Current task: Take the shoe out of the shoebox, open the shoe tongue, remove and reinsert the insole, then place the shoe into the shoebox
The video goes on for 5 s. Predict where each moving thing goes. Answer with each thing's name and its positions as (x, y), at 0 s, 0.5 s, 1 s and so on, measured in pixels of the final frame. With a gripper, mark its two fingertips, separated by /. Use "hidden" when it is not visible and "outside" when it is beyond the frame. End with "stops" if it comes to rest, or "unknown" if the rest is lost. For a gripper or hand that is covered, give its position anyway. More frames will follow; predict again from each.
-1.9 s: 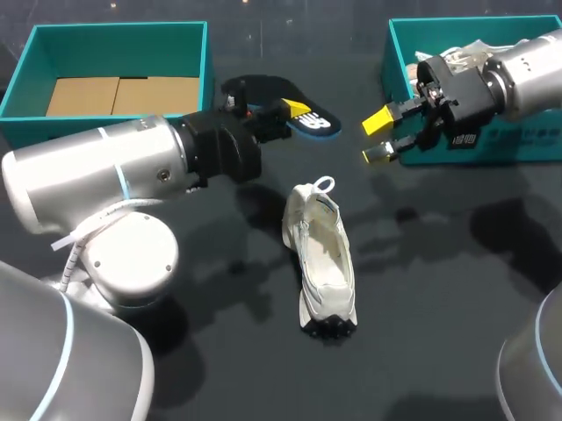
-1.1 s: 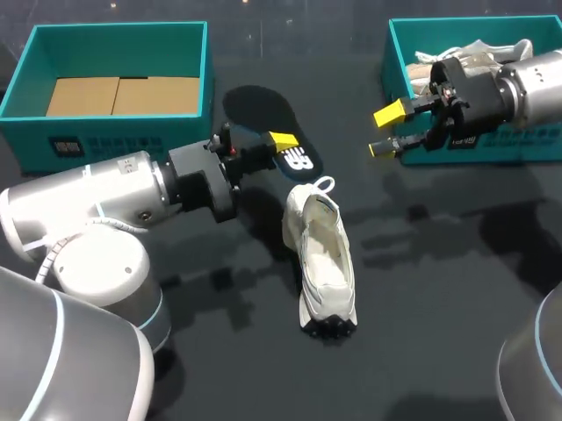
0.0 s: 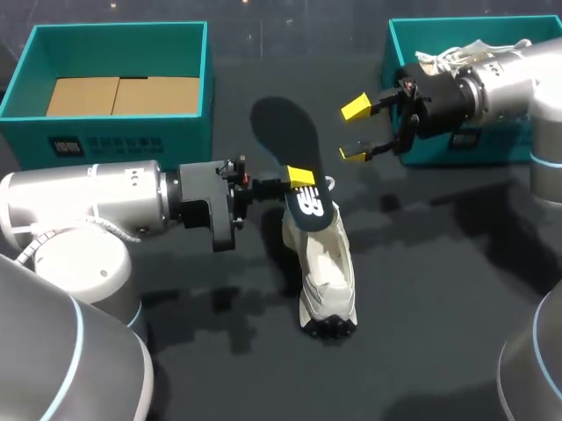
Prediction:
black and blue insole: (292, 160) (310, 160) (322, 156) (324, 153) (325, 150) (327, 149) (328, 156) (326, 166) (320, 174) (317, 176) (315, 178)
robot's left gripper: (312, 182)/(312, 183) (331, 181)/(330, 183) (345, 178)/(344, 180) (350, 178)/(349, 180) (352, 178)/(351, 180) (351, 179)/(351, 181) (340, 166)/(336, 187) (300, 143)/(289, 184) (283, 128)/(269, 171) (278, 107)/(255, 149) (296, 74)/(261, 115)
robot's right gripper: (342, 118)/(340, 153) (327, 130)/(326, 157) (321, 143)/(320, 159) (319, 146)/(318, 156) (323, 148)/(322, 157) (325, 152)/(324, 154) (324, 157)/(324, 159) (322, 165)/(322, 167) (315, 172)/(315, 174) (310, 177)/(309, 179) (310, 176)/(310, 179)

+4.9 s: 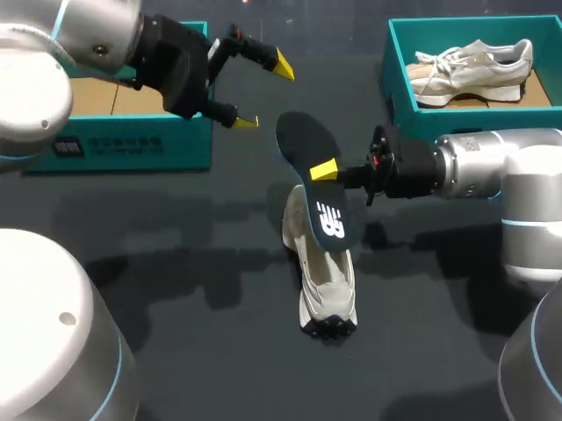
robot's left gripper: (289, 81)/(258, 123) (305, 67)/(263, 105) (331, 53)/(279, 81) (338, 72)/(280, 82) (350, 80)/(291, 80) (328, 79)/(270, 88) (293, 87)/(240, 109) (276, 93)/(237, 129) (246, 109)/(226, 152) (236, 115)/(234, 160) (248, 137)/(246, 178)

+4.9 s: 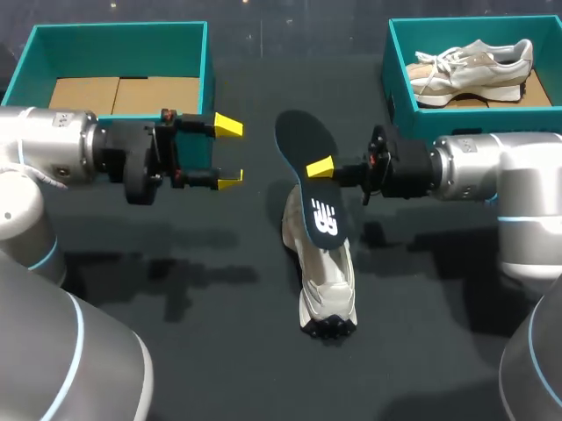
black and blue insole: (312, 176) (307, 175) (298, 177) (293, 178) (292, 178) (292, 179) (288, 181) (268, 192) (246, 204) (228, 216) (232, 223)
robot's left gripper: (241, 134)/(241, 175) (261, 136)/(258, 179) (277, 147)/(276, 169) (293, 149)/(292, 164) (298, 153)/(297, 164) (301, 157)/(301, 161) (301, 158)/(300, 160) (277, 165)/(276, 168) (255, 194)/(255, 197) (243, 192)/(242, 194) (242, 195)/(242, 198)
robot's right gripper: (307, 173)/(306, 176) (301, 171)/(300, 173) (290, 174)/(290, 176) (286, 174)/(286, 176) (284, 175)/(284, 177) (284, 174)/(284, 176) (296, 166)/(294, 180) (347, 159)/(336, 190) (359, 170)/(349, 190) (368, 169)/(360, 183) (380, 194)/(376, 188)

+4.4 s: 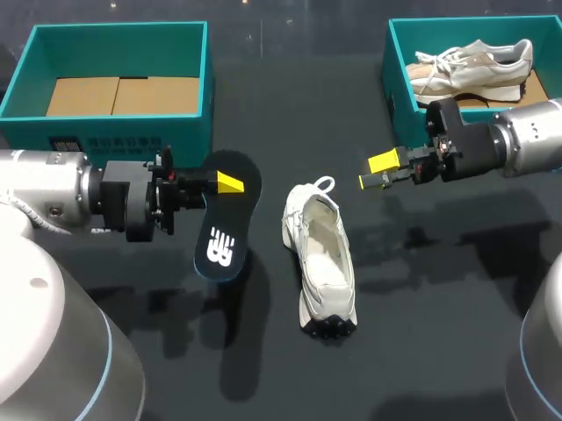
black and blue insole: (227, 214) (231, 222) (235, 230) (237, 237) (242, 243) (253, 250) (265, 260) (276, 263) (290, 262) (301, 260) (311, 258)
robot's left gripper: (242, 191)/(242, 194) (246, 197)/(246, 200) (247, 202)/(246, 206) (262, 233)/(262, 237) (274, 243)/(274, 247) (283, 249)/(282, 253) (290, 260)/(290, 264) (300, 262)/(300, 266) (312, 261)/(312, 265) (319, 262)/(319, 266) (329, 262)/(328, 266)
robot's right gripper: (368, 169)/(360, 183) (379, 194)/(374, 190) (387, 208)/(381, 194) (413, 241)/(407, 215) (411, 256)/(402, 222) (397, 275)/(389, 235) (390, 284)/(381, 240) (380, 292)/(373, 249) (371, 300)/(367, 256) stops

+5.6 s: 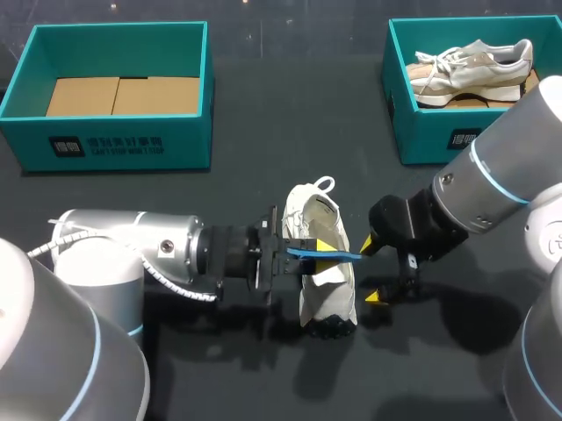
black and blue insole: (324, 255) (332, 250) (334, 247) (329, 253) (324, 252) (322, 252) (323, 254) (324, 261) (324, 257) stops
robot's left gripper: (341, 259)/(341, 262) (351, 255)/(351, 258) (349, 252)/(349, 255) (344, 258)/(344, 261) (337, 255)/(337, 258) (333, 255)/(333, 258) (334, 255)/(334, 259) (335, 245)/(335, 267) (334, 259)/(334, 262) (329, 255)/(329, 258) (333, 251)/(333, 262)

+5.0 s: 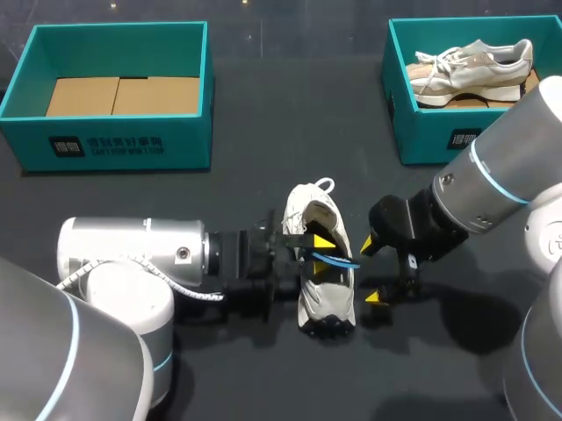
robot's left gripper: (333, 251)/(333, 262) (336, 259)/(336, 269) (333, 256)/(333, 259) (338, 249)/(338, 258) (337, 256)/(337, 264) (332, 254)/(332, 257) (338, 255)/(337, 268) (338, 268)/(338, 271) (335, 259)/(335, 262) (339, 254)/(337, 269) (336, 274)/(335, 277)

